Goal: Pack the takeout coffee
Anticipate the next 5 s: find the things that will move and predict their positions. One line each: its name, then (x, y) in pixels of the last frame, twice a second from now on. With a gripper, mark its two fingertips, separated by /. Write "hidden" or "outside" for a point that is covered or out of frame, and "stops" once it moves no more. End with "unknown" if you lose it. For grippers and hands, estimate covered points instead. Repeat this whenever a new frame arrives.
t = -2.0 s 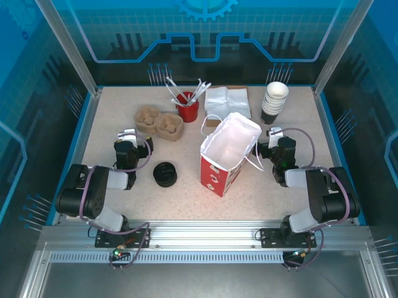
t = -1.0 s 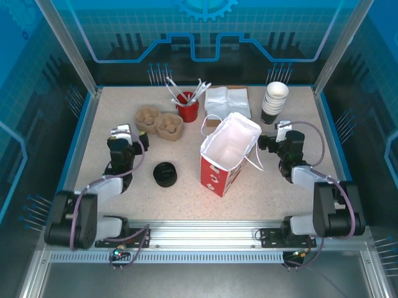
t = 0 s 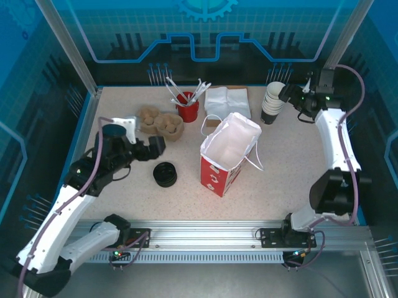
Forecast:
green paper cup: (275, 97) (275, 97) (275, 97) (275, 96) (275, 91) (278, 77) (278, 81) (276, 99) (269, 117) (234, 141) (220, 153)
red and white paper bag: (229, 153) (229, 153) (229, 153) (229, 153) (229, 153) (229, 153) (231, 152) (235, 147) (241, 138) stops
robot's left gripper: (139, 140)/(162, 139) (167, 166)/(186, 176) (170, 170)/(188, 180) (169, 169)/(188, 179) (170, 170)/(189, 180) (177, 171)/(196, 182) (194, 171)/(211, 180) (198, 167)/(217, 174) (201, 155)/(221, 158) (177, 149)/(197, 149) (142, 170)/(162, 164)
robot's right gripper: (284, 95)/(300, 105) (283, 87)/(294, 93) (283, 89)/(291, 93) (283, 93)/(286, 95) (286, 91)/(286, 91) (290, 75)/(290, 75) (298, 70)/(298, 70) (295, 99)/(295, 99) (292, 116)/(292, 116) (245, 136)/(245, 136) (212, 160)/(212, 160)

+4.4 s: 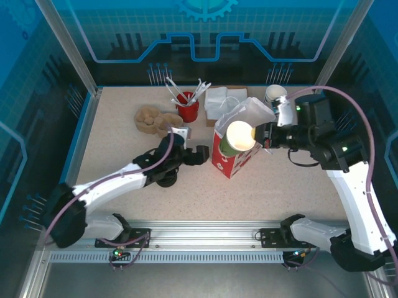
green paper cup: (237, 139) (222, 150) (208, 162) (193, 173) stops
robot's left gripper: (186, 149)/(206, 150) (145, 165)/(166, 160) (143, 179)/(162, 173) (148, 180)/(161, 175) (149, 178)/(161, 174) (150, 177)/(162, 173) (152, 175)/(162, 172) (154, 174)/(161, 171) (154, 174)/(160, 172) (155, 171)/(158, 170) (156, 167)/(159, 166)
robot's right gripper: (254, 133)/(254, 133) (216, 157)/(216, 157) (208, 166)/(208, 166) (205, 167)/(205, 167) (204, 168)/(205, 168) (202, 167)/(210, 166) (206, 155)/(214, 154) (199, 146)/(207, 145) (198, 150)/(206, 149) (207, 155)/(214, 155) (200, 165)/(207, 165)

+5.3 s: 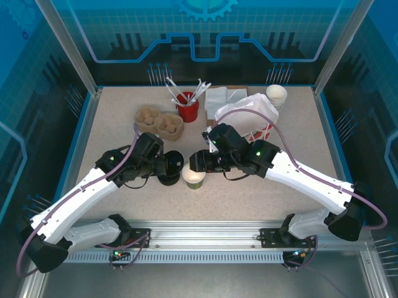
black cup lid: (172, 163) (176, 163) (180, 164) (185, 164) (198, 163) (218, 166) (231, 173) (231, 175) stops
robot's left gripper: (161, 165)/(164, 165) (168, 165)/(171, 165) (170, 166)/(173, 166) (172, 164)/(174, 164) (171, 152)/(182, 157) (199, 163)/(204, 177) (215, 166)/(216, 182) (219, 171)/(219, 182) (221, 174)/(220, 183) (220, 175)/(219, 184) (221, 178)/(219, 183)
robot's right gripper: (191, 165)/(201, 165) (186, 162)/(197, 162) (187, 162)/(195, 163) (193, 161)/(195, 161) (205, 161)/(206, 162) (230, 165)/(231, 166) (239, 174)/(240, 174) (238, 175)/(239, 176) (238, 177)/(239, 178) stops

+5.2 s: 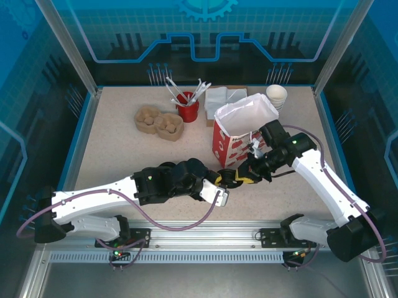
black cup lid: (229, 178) (230, 176) (223, 170) (201, 167) (195, 168) (192, 165) (192, 168) stops
robot's left gripper: (220, 179)/(219, 182) (221, 178)/(221, 181) (213, 173)/(213, 175) (191, 173)/(191, 174) (187, 173)/(187, 174) (183, 168)/(184, 168) (185, 171)/(186, 171) (184, 172)/(185, 171) (183, 173)/(185, 172) (183, 175)/(186, 174) (183, 177)/(187, 176)
robot's right gripper: (237, 179)/(238, 180) (238, 172)/(243, 176) (247, 162)/(252, 166) (246, 167)/(250, 169) (230, 178)/(235, 180) (220, 175)/(226, 177) (216, 174)/(223, 177) (209, 176)/(216, 179) (207, 176)/(215, 179) (202, 171)/(211, 174) (201, 170)/(210, 173)

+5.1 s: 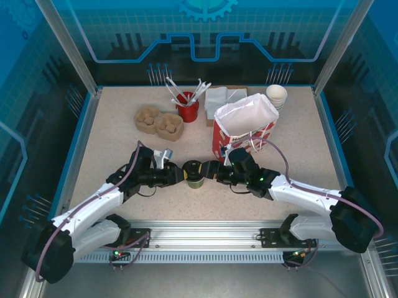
robot's left gripper: (182, 178)/(187, 176) (180, 179)/(188, 177) (180, 175)/(188, 174) (181, 174)/(189, 173) (182, 172)/(190, 171) (178, 167)/(187, 167) (179, 170)/(188, 169) (181, 170)/(189, 169) (183, 169)/(190, 168) stops

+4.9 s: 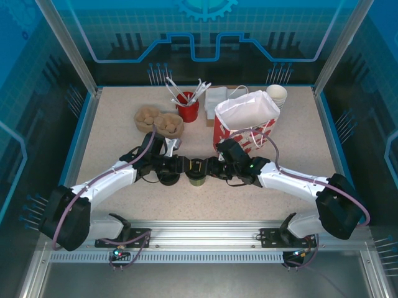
robot's left gripper: (185, 168)/(191, 167) (185, 168)/(191, 167) (183, 171)/(189, 170) (179, 170)/(187, 169) (170, 153)/(180, 151) (149, 140)/(160, 134) (148, 132)/(159, 125) (152, 132)/(161, 125) (155, 130)/(164, 125) stops
robot's right gripper: (202, 168)/(209, 170) (202, 169)/(209, 171) (202, 169)/(210, 171) (200, 166)/(209, 168) (202, 158)/(211, 159) (237, 150)/(246, 149) (257, 154)/(265, 154) (260, 162)/(268, 162) (258, 165)/(265, 166) stops

